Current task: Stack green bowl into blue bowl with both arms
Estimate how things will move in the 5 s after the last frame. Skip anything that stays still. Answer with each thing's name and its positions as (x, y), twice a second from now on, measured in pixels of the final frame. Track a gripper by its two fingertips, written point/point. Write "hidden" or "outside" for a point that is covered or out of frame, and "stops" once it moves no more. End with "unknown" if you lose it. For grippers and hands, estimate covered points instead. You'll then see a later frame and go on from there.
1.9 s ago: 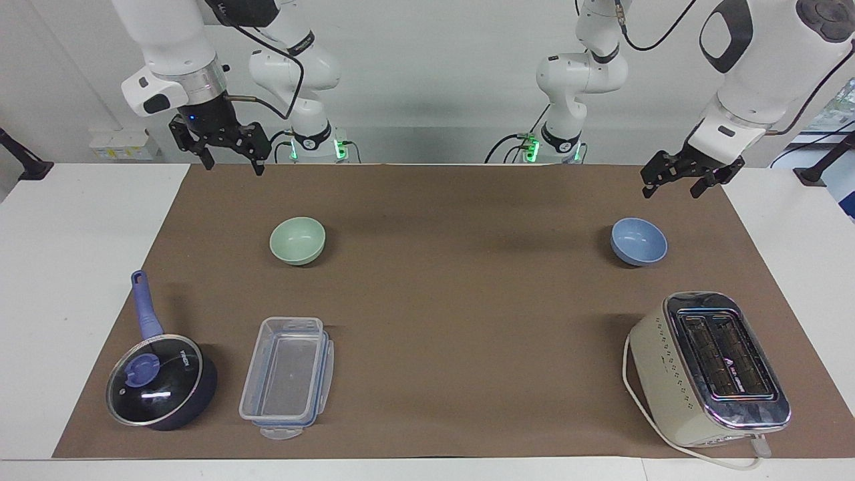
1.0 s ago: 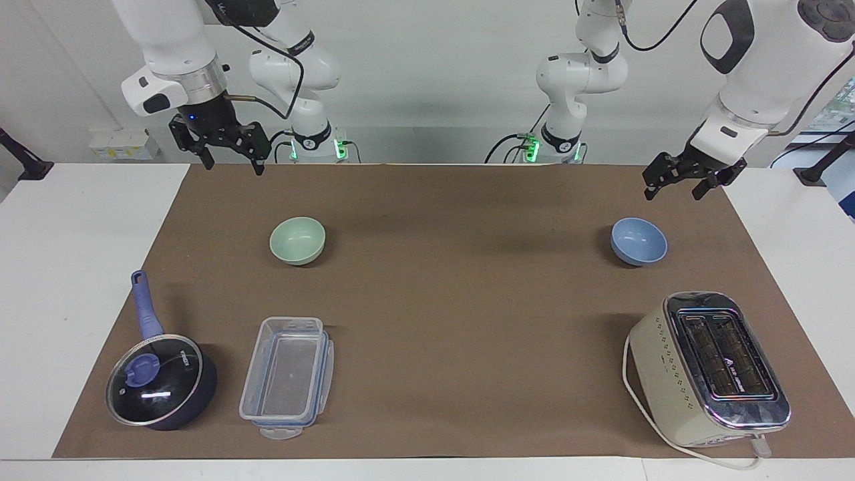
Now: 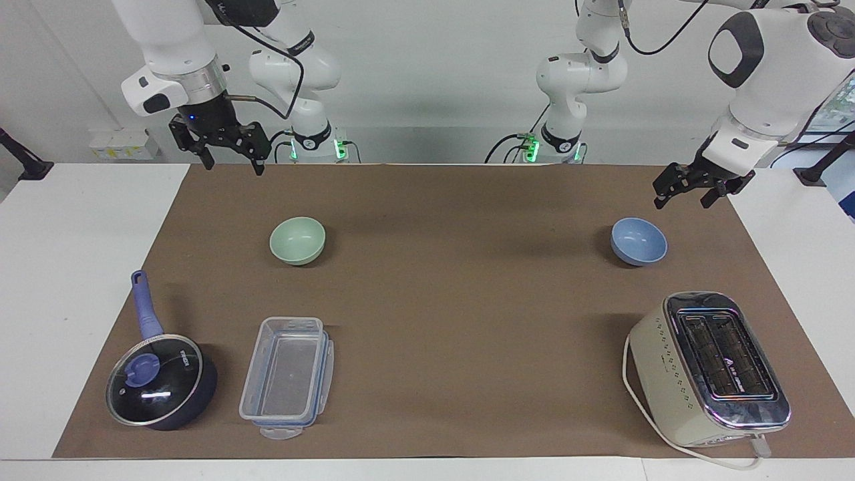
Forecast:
blue bowl: (639, 242) (639, 242) (639, 242) (639, 242) (639, 242) (637, 242) (632, 242) (636, 233) (645, 219) (637, 215) (611, 215)
robot's left gripper: (660, 207)/(703, 205) (666, 217)/(708, 216) (665, 223)/(704, 223) (658, 228)/(695, 228) (651, 234)/(684, 234) (636, 237)/(666, 237) (642, 239)/(649, 239) (651, 235)/(653, 235) (667, 219)/(669, 219) (653, 219)/(655, 219) (599, 221)/(601, 221)

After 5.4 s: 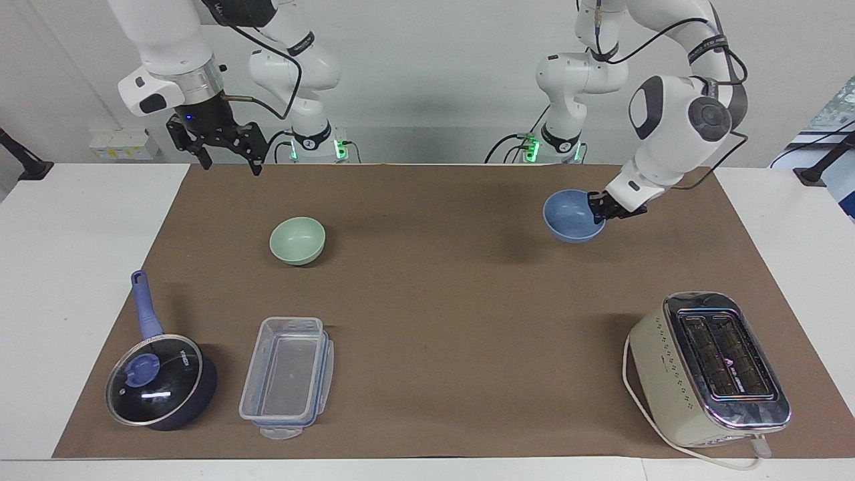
blue bowl: (573, 215) (491, 220) (473, 223) stops
robot's left gripper: (556, 224)/(558, 224) (511, 226)/(513, 226) (490, 230)/(494, 230) (496, 233)/(526, 236) (567, 234)/(603, 233) (631, 222)/(671, 221) (652, 190)/(695, 187) stops
robot's right gripper: (210, 166)/(257, 172) (210, 166)/(256, 172) (210, 166)/(256, 172) (210, 166)/(256, 172) (210, 166)/(256, 172) (209, 171)/(255, 176) (216, 205)/(259, 207) (244, 236)/(281, 235) (251, 246)/(286, 244) (259, 248)/(292, 246) (264, 250)/(288, 248)

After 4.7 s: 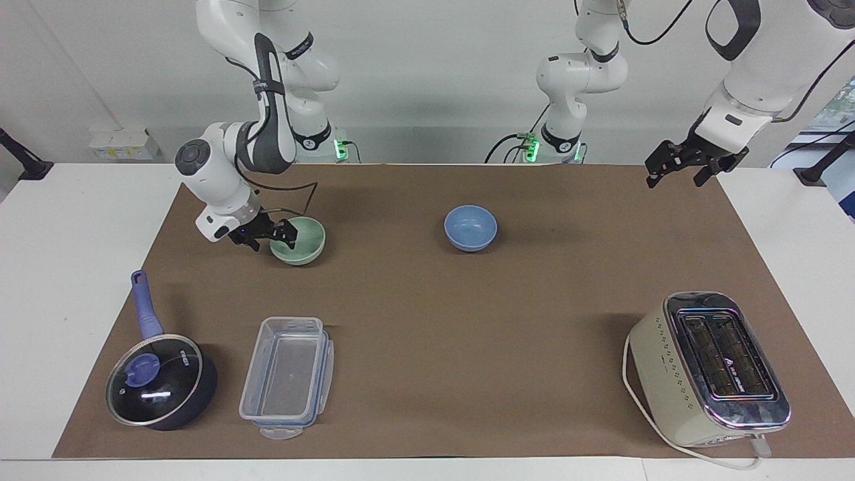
green bowl: (297, 240) (297, 240) (299, 239) (315, 230) (364, 213) (429, 197) (460, 204) (469, 211) (470, 213) (473, 218) (474, 221)
robot's right gripper: (259, 249)/(291, 246) (270, 251)/(285, 249) (276, 242)/(278, 242) (318, 225)/(319, 225) (375, 208)/(377, 207) (420, 202)/(421, 201) (438, 213)/(439, 213) (442, 218)/(443, 218) (445, 224)/(447, 224) stops

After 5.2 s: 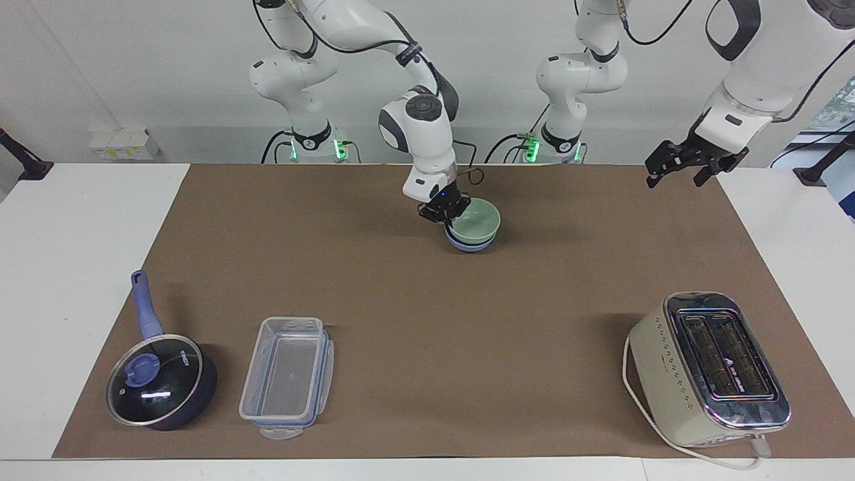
robot's right gripper: (447, 228)/(448, 228) (447, 229)/(448, 229) (445, 229)/(449, 228) (441, 230)/(457, 226) (383, 225)/(421, 221) (300, 228)/(339, 228) (230, 185)/(274, 191) (208, 160)/(255, 168) (212, 164)/(259, 171) stops

